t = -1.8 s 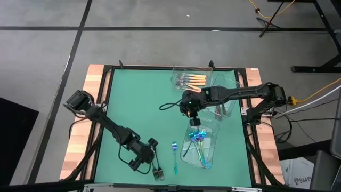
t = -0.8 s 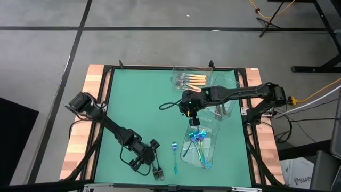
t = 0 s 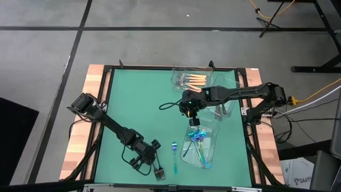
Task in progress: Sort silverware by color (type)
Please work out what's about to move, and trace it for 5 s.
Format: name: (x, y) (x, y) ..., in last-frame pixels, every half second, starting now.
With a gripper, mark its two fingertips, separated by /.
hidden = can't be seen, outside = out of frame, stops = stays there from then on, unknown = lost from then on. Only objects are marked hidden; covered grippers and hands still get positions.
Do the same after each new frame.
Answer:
black fork: (154, 167) (155, 165) (155, 163) (166, 141) (175, 123) (181, 100) (182, 90) stops
robot's left gripper: (152, 160)/(151, 162) (152, 160)/(152, 161) (152, 159)/(152, 159) (162, 141)/(161, 141) (168, 122)/(168, 122) (176, 102)/(176, 102) (180, 89)/(180, 90) stops
robot's right gripper: (182, 115)/(182, 112) (182, 115)/(182, 112) (182, 115)/(182, 112) (188, 107)/(188, 104) (205, 90)/(207, 86) (213, 92)/(215, 90) (197, 92)/(198, 90) (187, 91)/(188, 89) (185, 91)/(186, 89) (183, 89)/(184, 87) (182, 89)/(183, 88)

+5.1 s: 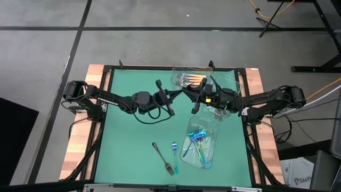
black fork: (183, 89) (183, 89) (184, 88) (195, 82) (213, 77) (225, 81) (228, 84) (225, 89) (223, 94) (221, 99) (221, 100)
robot's right gripper: (183, 89)/(183, 88) (183, 88)/(183, 88) (184, 87)/(184, 87) (193, 81)/(193, 81) (212, 75)/(212, 75) (224, 80)/(224, 80) (224, 85)/(224, 85) (221, 86)/(221, 86) (220, 94)/(220, 94) (218, 99)/(218, 99) (219, 99)/(219, 99)

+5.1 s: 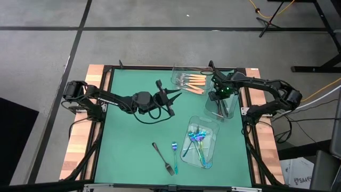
robot's left gripper: (181, 90)/(182, 93) (181, 92)/(181, 94) (179, 115)/(179, 117) (171, 134)/(170, 136) (163, 153)/(162, 155) (162, 154)/(161, 156) (161, 154)/(160, 156) (161, 154)/(160, 156) (160, 155)/(160, 155) stops
robot's right gripper: (219, 99)/(219, 99) (217, 98)/(220, 97) (217, 98)/(221, 97) (217, 93)/(221, 92) (213, 88)/(216, 88) (205, 96)/(208, 94) (196, 100)/(198, 98) (195, 103)/(197, 101) stops

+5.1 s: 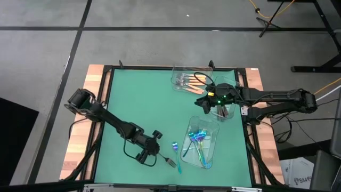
black fork: (164, 157) (163, 147) (163, 136) (166, 119) (169, 106) (174, 106) (183, 99) (187, 94) stops
robot's left gripper: (158, 153)/(158, 153) (156, 147)/(156, 148) (158, 136)/(158, 136) (161, 119)/(161, 119) (163, 110)/(163, 110) (170, 111)/(170, 111) (180, 105)/(180, 105) (186, 99)/(186, 99) stops
robot's right gripper: (195, 103)/(197, 101) (194, 102)/(196, 100) (194, 102)/(196, 100) (194, 102)/(196, 100) (194, 102)/(196, 100) (194, 102)/(196, 100) (193, 103)/(195, 100) (190, 101)/(192, 98) (187, 98)/(188, 95) stops

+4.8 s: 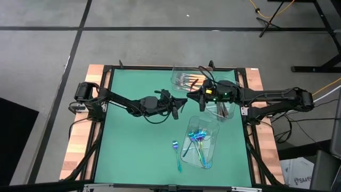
black fork: (189, 94) (188, 95) (191, 94) (205, 91) (214, 90) (222, 92) (227, 96) (227, 99) (224, 101) (222, 102) (221, 102)
robot's right gripper: (187, 96)/(187, 95) (187, 95)/(187, 95) (189, 95)/(189, 95) (203, 92)/(203, 92) (212, 92)/(212, 92) (221, 94)/(221, 94) (227, 97)/(227, 97) (226, 97)/(226, 97) (223, 98)/(223, 98) (221, 97)/(221, 97) (220, 97)/(222, 96)

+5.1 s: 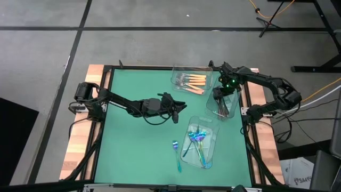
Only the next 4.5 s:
robot's left gripper: (186, 103)/(187, 106) (187, 111)/(187, 114) (184, 119)/(185, 122) (183, 122)/(183, 125) (176, 137)/(177, 139) (170, 149)/(172, 150) (172, 153)/(174, 154) (176, 155)/(178, 155) (176, 153)/(178, 152) (175, 152)/(177, 151)
robot's right gripper: (220, 97)/(222, 97) (220, 96)/(222, 95) (219, 84)/(220, 83) (205, 93)/(206, 91) (201, 112)/(202, 110) (196, 124)/(197, 121) stops

